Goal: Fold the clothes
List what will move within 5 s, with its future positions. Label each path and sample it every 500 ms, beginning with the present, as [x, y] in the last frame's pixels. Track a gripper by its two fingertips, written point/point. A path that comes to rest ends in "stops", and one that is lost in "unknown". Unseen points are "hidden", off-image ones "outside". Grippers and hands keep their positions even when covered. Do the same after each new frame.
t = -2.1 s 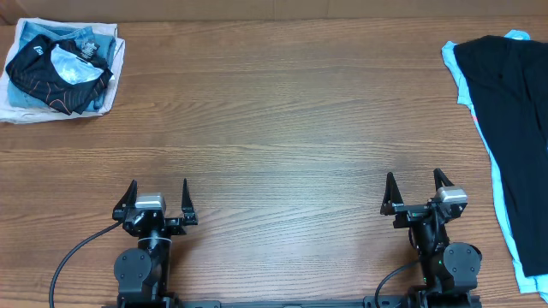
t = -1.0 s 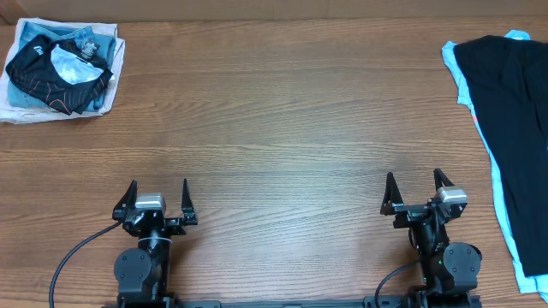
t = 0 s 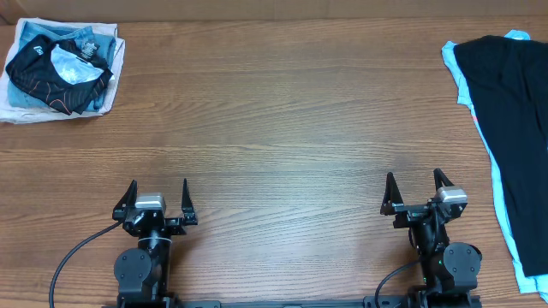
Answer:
robot's right gripper: [389, 176]/[435, 171] [386, 177]/[431, 170] [352, 204]/[388, 174] [358, 209]/[396, 171] [414, 110]/[470, 103] [435, 63]/[482, 68] [501, 60]/[544, 73] [496, 77]/[531, 89] [500, 86]/[532, 98] [510, 62]/[546, 77] [499, 68]/[538, 84]

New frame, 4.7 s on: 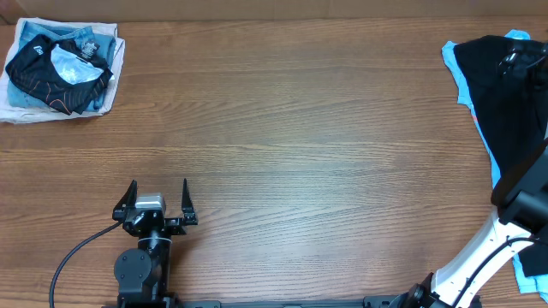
black t-shirt: [524, 141] [524, 141] [524, 141] [524, 141] [524, 141] [524, 140] [525, 128] [501, 112] [426, 95] [304, 111] [279, 120]
robot's right gripper: [507, 59]/[546, 75] [504, 64]/[543, 80] [509, 63]/[541, 77] [502, 74]/[535, 87] [510, 84]/[523, 89] [517, 89]/[518, 89] [524, 60]/[524, 61] [525, 19]/[526, 19] [401, 8]/[401, 8] [236, 82]/[238, 81] [230, 91]/[266, 88]

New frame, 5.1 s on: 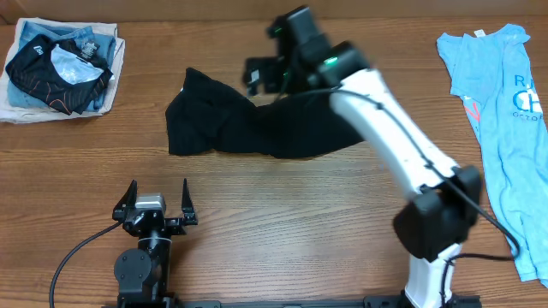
robot's right gripper: [251, 79]/[292, 78] [377, 45]/[416, 63] [354, 45]/[388, 63] [355, 40]/[388, 62] [356, 35]/[388, 55] [347, 50]/[375, 67] [345, 60]/[373, 74] [349, 67]/[373, 75] [357, 71]/[369, 75] [367, 74]/[367, 75] [374, 80]/[375, 80]

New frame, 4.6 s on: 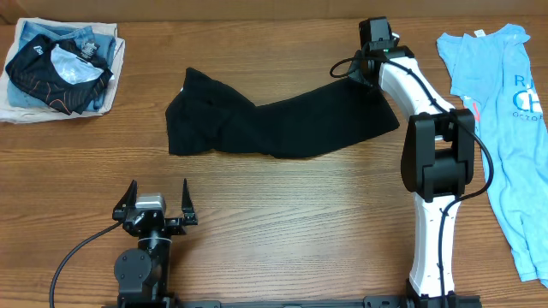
robot's left gripper: [132, 182]/[180, 179] [132, 182]/[180, 179] [132, 182]/[180, 179] [132, 182]/[180, 179] [147, 180]/[191, 178] [172, 180]/[213, 188] [197, 147]/[230, 145] [203, 159]/[223, 131] [201, 147]/[213, 115] [210, 140]/[219, 112] [214, 132]/[218, 118]
robot's right gripper: [368, 75]/[368, 75] [381, 71]/[381, 71] [405, 89]/[405, 89] [408, 121]/[409, 121] [407, 134]/[407, 134] [397, 134]/[397, 134] [395, 132]/[395, 132] [394, 129]/[394, 129] stops

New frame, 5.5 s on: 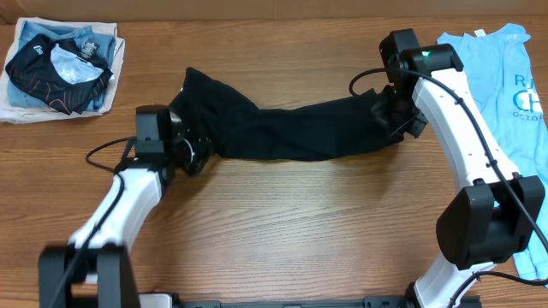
black t-shirt: [277, 127] [271, 135] [282, 172] [290, 190] [280, 178] [268, 167] [262, 155] [262, 147] stops
robot's left gripper: [216, 135]/[216, 135] [188, 164]/[188, 164] [160, 174]/[161, 174] [113, 167]/[113, 167] [51, 184]/[51, 184] [37, 176]/[38, 176] [97, 43]/[97, 43] [136, 52]/[151, 45] [131, 95]/[172, 81] [133, 116]/[177, 99] [138, 120]/[180, 104]
robot's right gripper: [394, 129]/[394, 130] [399, 132]/[399, 132] [428, 137]/[428, 137] [466, 133]/[466, 133] [492, 116]/[492, 116] [502, 108]/[502, 108] [430, 40]/[430, 40] [409, 49]/[415, 54] [401, 73]/[438, 94] [384, 85]/[422, 104] [363, 90]/[403, 105]

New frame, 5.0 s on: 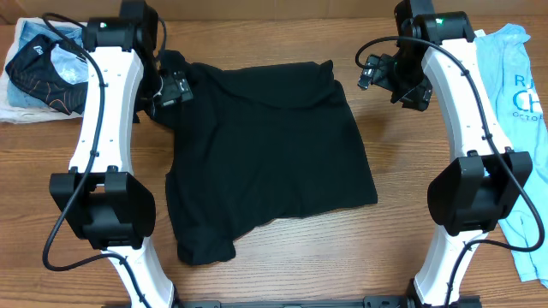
black t-shirt: [260, 151] [260, 151] [260, 151] [260, 151] [260, 151] [260, 151] [269, 145] [285, 136] stops
robot's left gripper: [138, 120]/[180, 104] [151, 135]/[186, 122] [172, 138]/[200, 127] [177, 117]/[214, 101] [174, 119]/[212, 103] [174, 119]/[212, 104] [171, 122]/[209, 107] [170, 125]/[209, 110] [171, 125]/[209, 110] [168, 124]/[207, 109] [155, 143]/[198, 126]
robot's right gripper: [363, 90]/[403, 105] [363, 92]/[403, 107] [361, 86]/[401, 100] [335, 69]/[361, 82] [316, 81]/[339, 92] [323, 90]/[330, 94] [339, 73]/[339, 73] [409, 42]/[410, 42] [434, 43]/[449, 53] [447, 35]/[489, 64] [428, 71]/[471, 99]

